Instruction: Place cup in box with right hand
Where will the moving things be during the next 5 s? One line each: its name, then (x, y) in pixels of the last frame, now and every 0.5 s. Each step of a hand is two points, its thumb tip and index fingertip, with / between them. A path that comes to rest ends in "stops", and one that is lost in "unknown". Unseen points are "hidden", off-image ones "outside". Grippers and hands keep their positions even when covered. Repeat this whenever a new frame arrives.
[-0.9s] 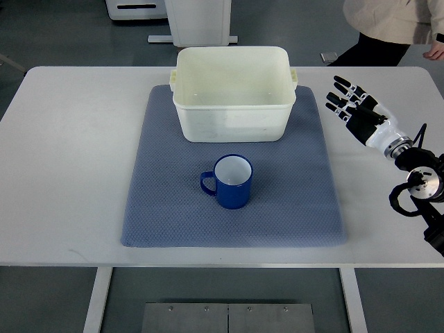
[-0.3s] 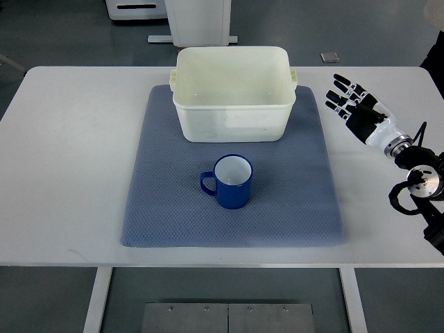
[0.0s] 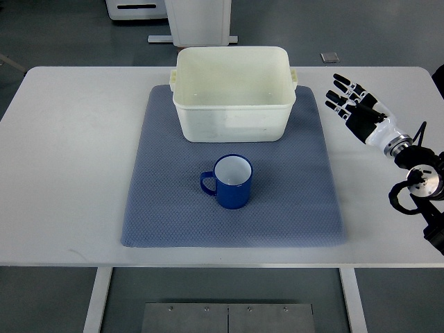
right robot hand: (347, 108)/(334, 76) (345, 109)/(332, 77) (345, 110)/(332, 78) (346, 110)/(333, 78) (336, 97)/(326, 64) (320, 75)/(313, 42) (303, 53)/(301, 20) (261, 63)/(248, 21) (228, 146)/(203, 98) (233, 169)/(211, 129) (235, 182)/(215, 144)

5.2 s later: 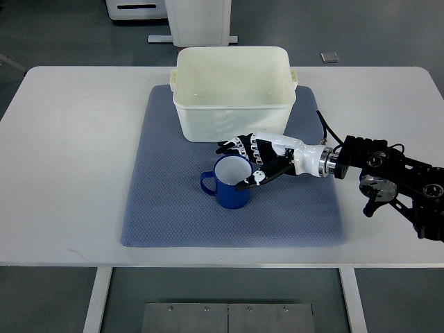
blue mug: (231, 182) (231, 182) (230, 181) (230, 178) (234, 162) (244, 100) (242, 53) (251, 62) (252, 70) (253, 91) (241, 97)
right robot hand: (236, 187)/(217, 150) (233, 195)/(214, 157) (227, 196)/(211, 160) (225, 188)/(210, 158) (227, 169)/(212, 139) (237, 106)/(221, 72) (228, 52)/(225, 23) (234, 59)/(240, 34) (235, 67)/(242, 42) (234, 75)/(242, 42) (269, 71)/(277, 41)

